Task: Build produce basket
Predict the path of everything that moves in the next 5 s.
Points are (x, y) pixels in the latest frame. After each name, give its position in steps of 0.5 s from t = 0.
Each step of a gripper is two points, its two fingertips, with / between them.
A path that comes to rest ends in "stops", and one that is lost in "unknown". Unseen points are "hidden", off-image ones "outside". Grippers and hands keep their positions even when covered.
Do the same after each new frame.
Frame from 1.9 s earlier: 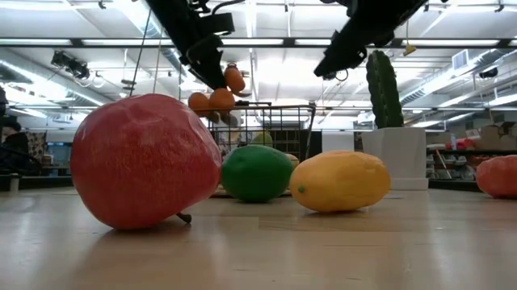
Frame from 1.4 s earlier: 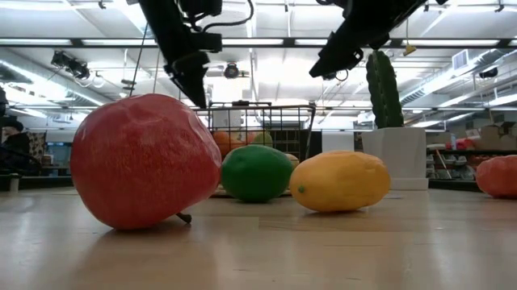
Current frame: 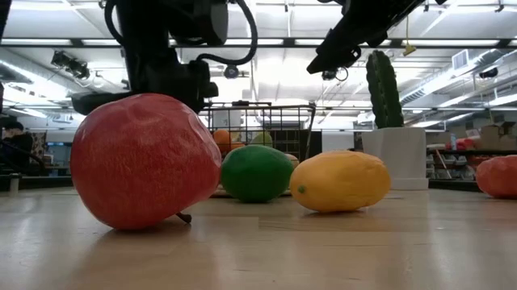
dark red grapes: hidden hidden hidden hidden hidden (223, 97) (221, 126) (220, 155) (220, 167) stops
black wire basket: (238, 145) (238, 145) (241, 145) (241, 145) (241, 145) (239, 145) (234, 145) (230, 145) (228, 145) (228, 145) (235, 145)
robot's left gripper: (187, 147)/(142, 161) (188, 152)/(144, 164) (166, 175)/(122, 187) (192, 125)/(164, 144) (219, 66)/(213, 82) (210, 96)/(212, 106) (198, 117)/(195, 127) (196, 123)/(188, 126) (196, 116)/(186, 125) (182, 73)/(176, 86) (148, 107)/(137, 119)

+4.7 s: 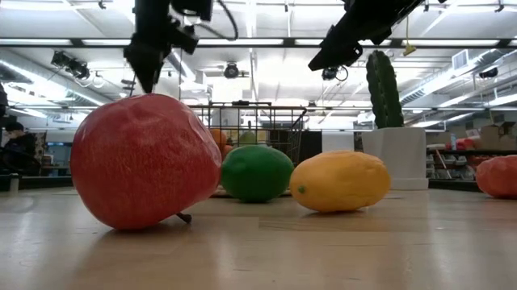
orange tangerine cluster: (219, 145) (232, 146) (239, 146) stops
black wire basket: (228, 145) (240, 145) (248, 145) stops
yellow mango: (340, 181) (340, 181) (340, 181) (340, 181) (340, 181) (330, 181) (317, 180) (303, 181) (302, 180) (296, 181) (285, 179)
bright red apple: (145, 162) (145, 162) (145, 162) (145, 162) (145, 162) (145, 162) (145, 162) (145, 162) (145, 162) (127, 161) (95, 160)
robot's left gripper: (155, 85)/(149, 96) (163, 110)/(157, 122) (155, 100)/(149, 115) (158, 76)/(165, 85) (179, 78)/(188, 72) (182, 72)/(190, 60) (184, 56)/(190, 42) (185, 52)/(191, 38) (185, 50)/(190, 35) stops
robot's right gripper: (321, 51)/(310, 69) (321, 51)/(310, 69) (321, 53)/(311, 70) (314, 84)/(317, 87) (337, 69)/(327, 83) (376, 152)/(346, 152) (335, 150)/(304, 157) (322, 207)/(294, 201) (291, 71)/(278, 96) (301, 137)/(280, 156) (290, 171)/(275, 178)

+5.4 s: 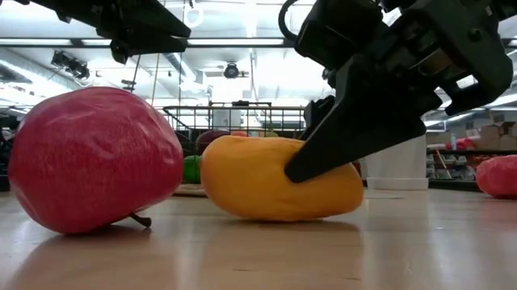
yellow mango: (282, 179) (265, 19) (288, 31) (288, 97) (298, 143) (301, 151) stops
green lime: hidden (256, 173) (256, 173) (256, 173) (256, 173) (256, 173) (254, 173) (251, 172) (264, 147) (278, 121) (287, 107)
robot's right gripper: (286, 173)/(276, 176) (264, 11)/(265, 30) (283, 29)/(294, 33) (278, 84)/(292, 88) (270, 45)/(286, 63) (268, 64)/(276, 83) (241, 147)/(252, 149) (241, 188)/(253, 178) (236, 135)/(249, 135) (261, 52)/(276, 55) (271, 83)/(291, 82)

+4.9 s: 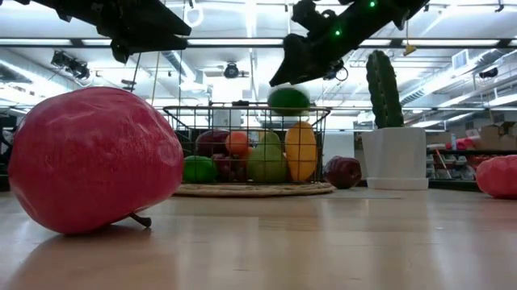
green lime: (288, 101) (281, 132) stops
bright red apple: (95, 160) (95, 160) (95, 160) (93, 159) (79, 158) (81, 138) (157, 51) (202, 70) (246, 89) (252, 115) (254, 120)
robot's left gripper: (187, 46)/(191, 32) (187, 46)/(191, 32) (189, 38)/(193, 23) (188, 31)/(192, 14) (188, 31)/(191, 15) (188, 31)/(191, 15) (188, 31)/(191, 14) (188, 31)/(192, 14) (188, 31)/(191, 14) (188, 31)/(191, 15) (187, 35)/(187, 16)
robot's right gripper: (272, 83)/(291, 83) (273, 72)/(293, 76) outside/(249, 46) outside/(167, 57) (18, 99)/(113, 140) (22, 97)/(111, 134) (154, 19)/(185, 38) (228, 54)/(244, 53) (230, 75)/(248, 74) (226, 65)/(243, 68) (255, 68)/(268, 85)

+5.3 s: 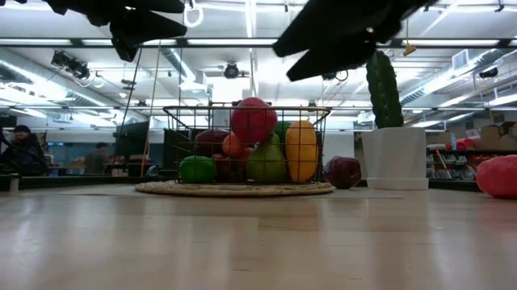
green cucumber: hidden hidden hidden hidden hidden hidden hidden (50, 94) (143, 76) (230, 67) (245, 70)
robot's left gripper: (186, 31)/(184, 10) outside outside outside outside outside outside outside (185, 75)/(179, 81) (243, 64)/(244, 69) (247, 71)/(248, 76)
robot's right gripper: (277, 55)/(288, 79) (341, 58)/(334, 84) (375, 85)/(359, 113) (388, 65)/(365, 103) (392, 59)/(367, 101) (394, 60)/(367, 101) (395, 60)/(367, 101) (390, 65)/(365, 100) (390, 77)/(366, 105) (393, 80)/(368, 107) (394, 82)/(369, 109)

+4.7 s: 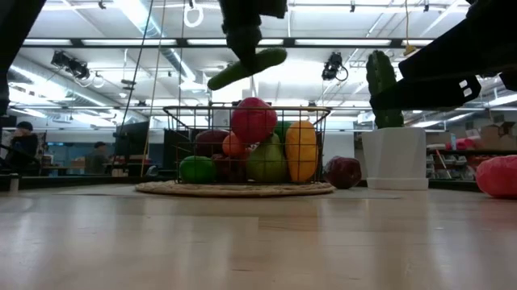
green cucumber: (246, 68) (245, 72) (247, 98) (251, 130) stops
robot's left gripper: (251, 67)/(252, 72) (246, 71)/(248, 77) (247, 71)/(250, 79) (243, 77)/(249, 82) (249, 62)/(256, 62) (243, 30)/(252, 25) (220, 62)/(231, 62) (296, 41)/(311, 27) (342, 74)/(345, 72) (379, 45)/(379, 45) (336, 52)/(336, 52)
robot's right gripper: (393, 80)/(368, 107) (394, 82)/(369, 109) (394, 82)/(369, 109) (397, 90)/(371, 114) (402, 91)/(374, 115) (405, 90)/(376, 115) (406, 78)/(376, 109) (394, 82)/(370, 110) (414, 88)/(383, 114) (407, 106)/(384, 123) (415, 112)/(390, 126)

